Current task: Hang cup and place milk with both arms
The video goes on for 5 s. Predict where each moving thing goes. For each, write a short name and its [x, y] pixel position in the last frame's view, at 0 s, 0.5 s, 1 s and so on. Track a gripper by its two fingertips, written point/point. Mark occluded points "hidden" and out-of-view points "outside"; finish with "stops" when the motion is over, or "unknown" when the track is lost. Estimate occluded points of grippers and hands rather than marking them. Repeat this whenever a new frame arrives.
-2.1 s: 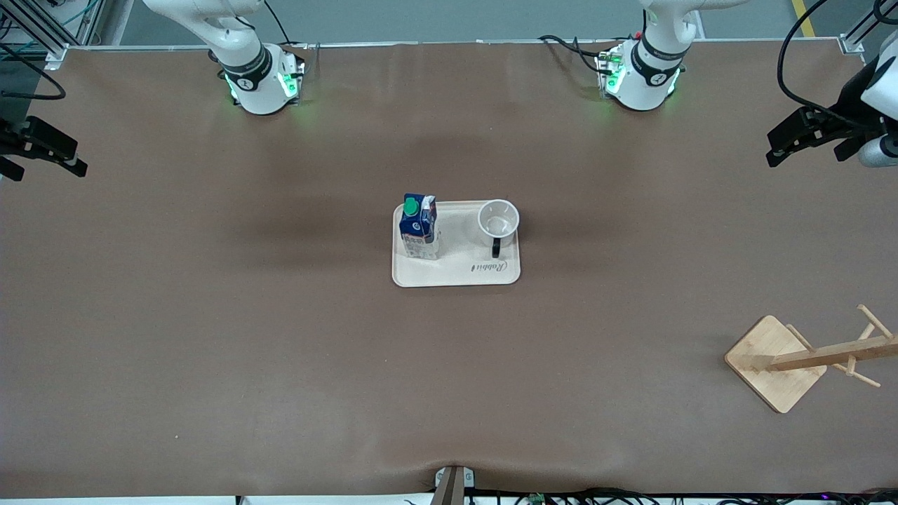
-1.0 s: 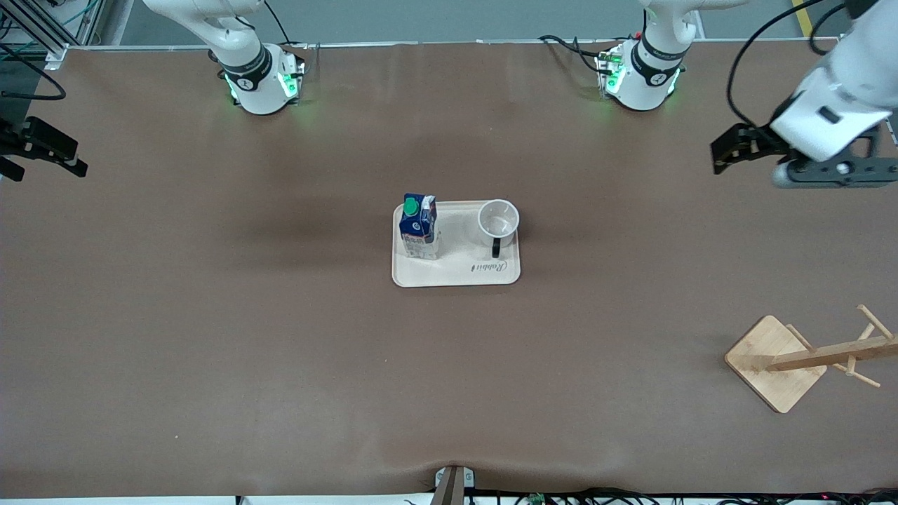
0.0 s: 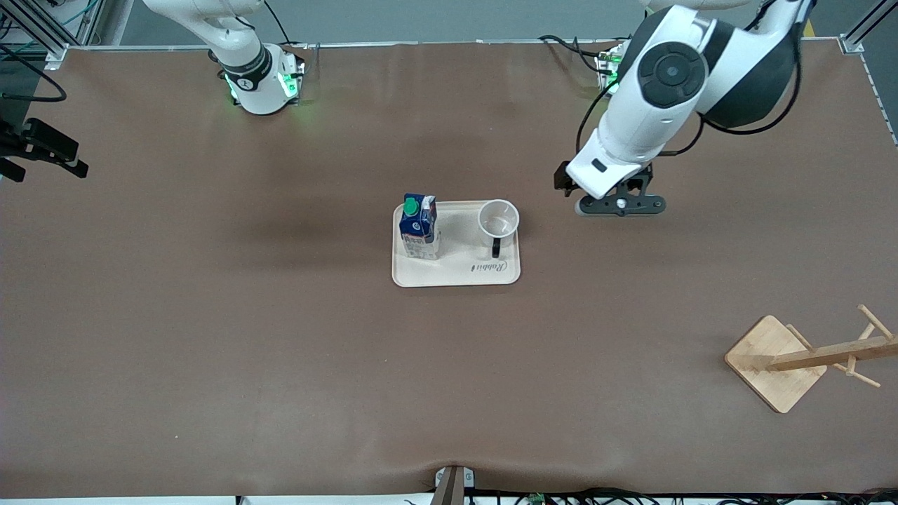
white smiley mug: [498, 224] [498, 224] [498, 224] [498, 226] [498, 230] [500, 237] [537, 243] [626, 240] [728, 234] [804, 234] [827, 246]
robot's left gripper: [568, 191]/[616, 192] [533, 202]/[576, 202] [513, 217]/[549, 216] [504, 217]/[532, 217] [507, 229]/[519, 229] [513, 240]/[515, 240] [544, 241]/[546, 240] [661, 241]/[663, 241] [755, 239]/[758, 240] [863, 240]/[866, 241] [863, 256]/[865, 258]
robot's right gripper: [26, 176]/[84, 173] [26, 176]/[84, 173] [25, 176]/[84, 173] [26, 177]/[85, 173] [40, 187]/[96, 183] [73, 205]/[124, 201] [140, 205]/[189, 192] [208, 232]/[254, 214] [249, 235]/[293, 221] [332, 208]/[376, 203] [381, 205]/[423, 202]

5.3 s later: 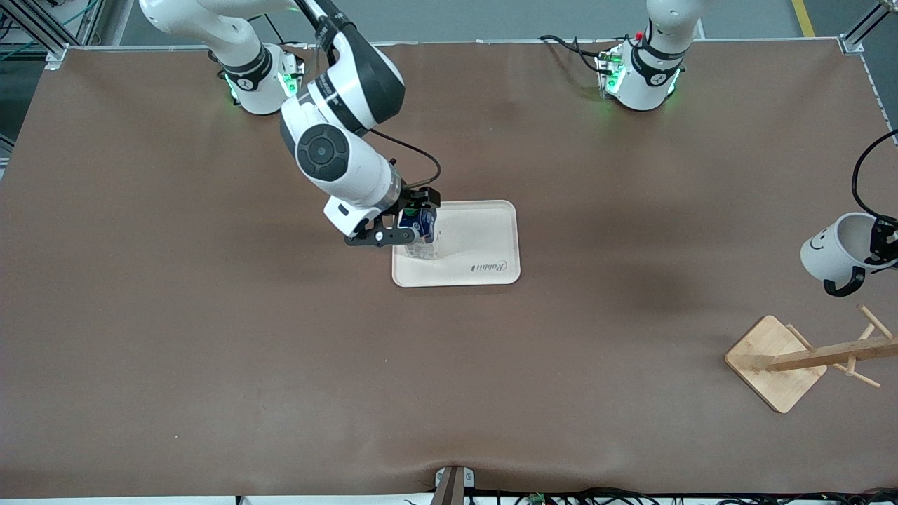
white smiley mug: [839, 252] [842, 267] [842, 278] [846, 284] [847, 287] [848, 293] [855, 302] [838, 333] [843, 320] stops
blue and white milk carton: [420, 227] [420, 227] [420, 227] [421, 227] [423, 222] [387, 211] [300, 199] [196, 210] [155, 224] [171, 224] [179, 224]
robot's left gripper: [867, 266]/[869, 267] [868, 281]/[871, 282] [868, 292]/[870, 294] [871, 297]/[873, 299] [875, 300]/[877, 302] [873, 306]/[875, 307] [882, 316]/[885, 317] [866, 309]/outside [862, 285]/outside [842, 269]/[897, 284] [832, 252]/[889, 262]
robot's right gripper: [388, 209]/[429, 206] [404, 208]/[444, 204] [396, 213]/[436, 209] [398, 221]/[438, 216] [412, 223]/[437, 219] [371, 205]/[395, 205] [278, 203]/[302, 204] [171, 212]/[196, 214] [126, 226]/[149, 227] [146, 224]/[166, 223] [163, 216]/[182, 217]

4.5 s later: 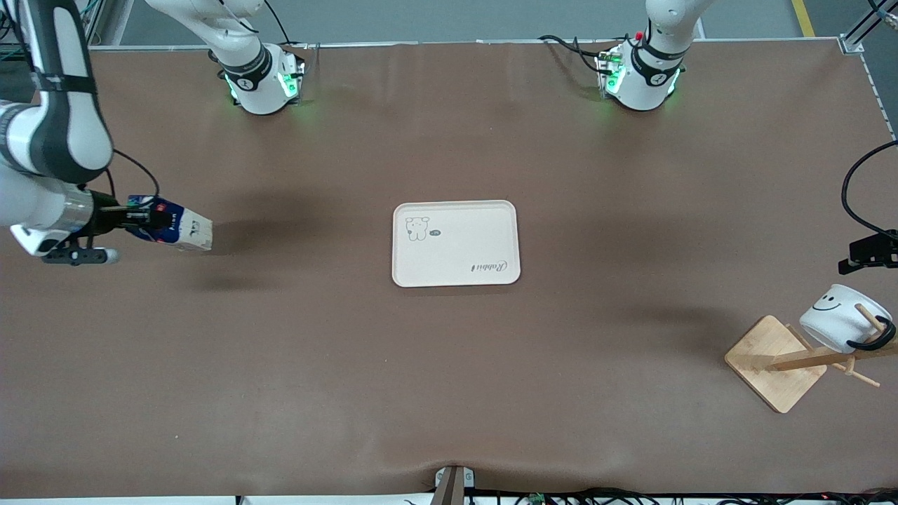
robot's left gripper: [843, 270]/outside [833, 253]/[889, 263] [832, 246]/[889, 253] [815, 245]/[871, 250] [778, 231]/[836, 233] [763, 178]/[820, 175] [766, 160]/[825, 157] [771, 157]/[831, 153] [774, 154]/[835, 149] [771, 152]/[832, 148] [777, 138]/[839, 133]
robot's right gripper: [144, 224]/[164, 224] [163, 216]/[182, 216] [163, 224]/[182, 224] [156, 221]/[191, 221] [151, 218]/[187, 218] [125, 225]/[165, 222] [50, 250]/[101, 245] [26, 235]/[85, 227] [6, 218]/[69, 210] [32, 167]/[90, 163] [31, 167]/[90, 162]

